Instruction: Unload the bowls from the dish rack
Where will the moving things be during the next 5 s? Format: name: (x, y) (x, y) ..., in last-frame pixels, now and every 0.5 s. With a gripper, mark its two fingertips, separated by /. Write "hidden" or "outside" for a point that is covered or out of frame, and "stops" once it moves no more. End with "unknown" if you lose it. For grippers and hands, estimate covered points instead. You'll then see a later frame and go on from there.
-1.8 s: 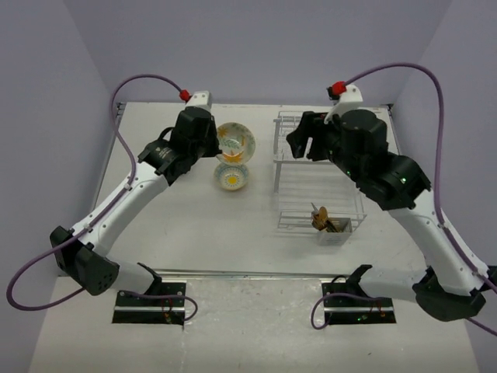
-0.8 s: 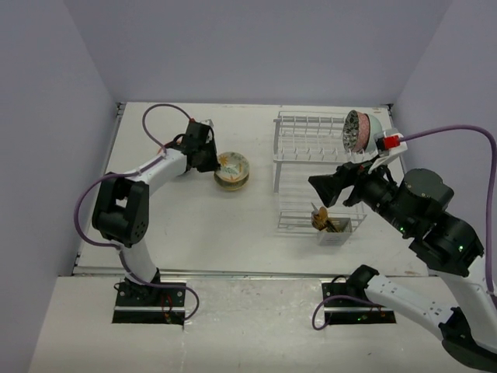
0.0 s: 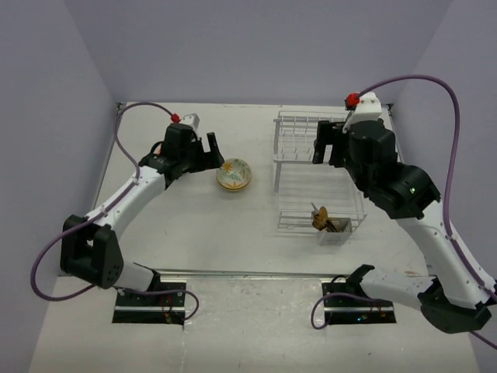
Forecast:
pink bowl with black leaf pattern: hidden hidden hidden hidden (356, 130) (356, 128) (355, 127) hidden hidden (307, 125) (301, 130)
robot's left gripper: (198, 164)/(222, 160) (172, 172)/(200, 172) (171, 185)/(198, 187) (170, 186)/(198, 188) (170, 185)/(198, 188) (170, 185)/(198, 188) (171, 186)/(198, 188) (171, 186)/(198, 188) (188, 155)/(214, 156) (255, 122)/(285, 123) (285, 128)/(286, 128)
robot's right gripper: (318, 142)/(351, 140) (352, 116)/(373, 114) (355, 120)/(366, 117) (360, 122)/(365, 120) (362, 121)/(365, 120) (363, 117)/(364, 116) (361, 113)/(363, 112) (352, 111)/(353, 111) (344, 113)/(345, 113) (332, 120)/(333, 120) (323, 125)/(324, 125)

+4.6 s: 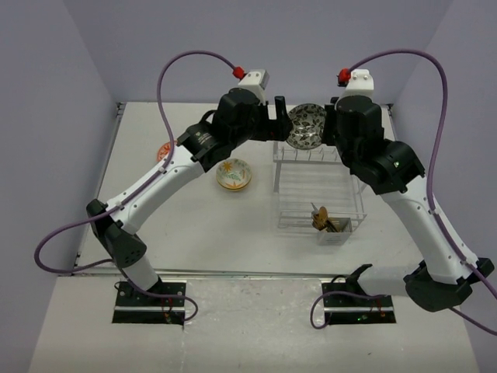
pink bowl with black leaf pattern: (306, 127) (300, 132) (236, 130) (228, 157) (233, 169) (235, 173) stops
robot's left gripper: (263, 123)/(292, 125) (285, 128)/(285, 128) (227, 129)/(227, 129) (213, 164)/(214, 164) (222, 169)/(224, 168) (220, 168)/(225, 167) (219, 173)/(221, 173) (201, 165)/(226, 161) (167, 160)/(196, 157) (158, 176)/(188, 176) (157, 178)/(187, 179)
robot's right gripper: (330, 120)/(331, 120) (323, 124)/(324, 124) (309, 123)/(336, 122) (334, 159)/(362, 155) (318, 170)/(345, 164) (316, 170)/(344, 164) (309, 163)/(337, 158) (336, 129)/(368, 131) (359, 126)/(389, 123) (376, 132)/(386, 131) (385, 129)/(385, 129)

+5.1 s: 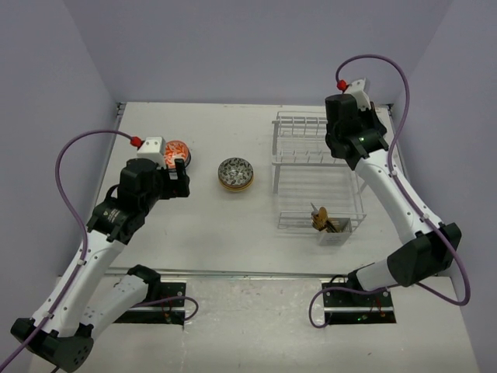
pale green bowl: hidden hidden hidden (276, 136) (266, 137) (259, 137) (242, 143) (239, 157) (237, 166) stops
robot's left gripper: (157, 178)/(188, 178) (163, 172)/(192, 173) (220, 126)/(250, 129) (229, 129)/(254, 130) (221, 124)/(242, 124) (242, 134)/(243, 134) (227, 141)/(227, 141) (225, 159)/(225, 159) (223, 170)/(224, 170) (220, 168)/(227, 168) (219, 173)/(220, 173)
robot's right gripper: (385, 129)/(386, 129) (384, 119)/(384, 118) (322, 114)/(322, 114) (298, 133)/(298, 133) (284, 135)/(284, 135) (279, 133)/(280, 133) (273, 133)/(296, 131) (299, 160)/(322, 156) (290, 172)/(311, 166) stops

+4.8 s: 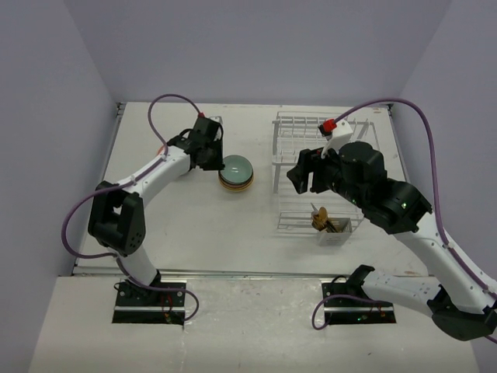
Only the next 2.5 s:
robot's left gripper: (219, 168)/(223, 168) (217, 173)/(220, 173) (163, 151)/(194, 145) (115, 181)/(149, 171) (115, 192)/(149, 184) (121, 192)/(154, 185)
robot's right gripper: (289, 173)/(310, 166) (290, 173)/(310, 166) (318, 163)/(351, 160) (361, 185)/(395, 186) (351, 194)/(385, 195) (351, 195)/(385, 196)

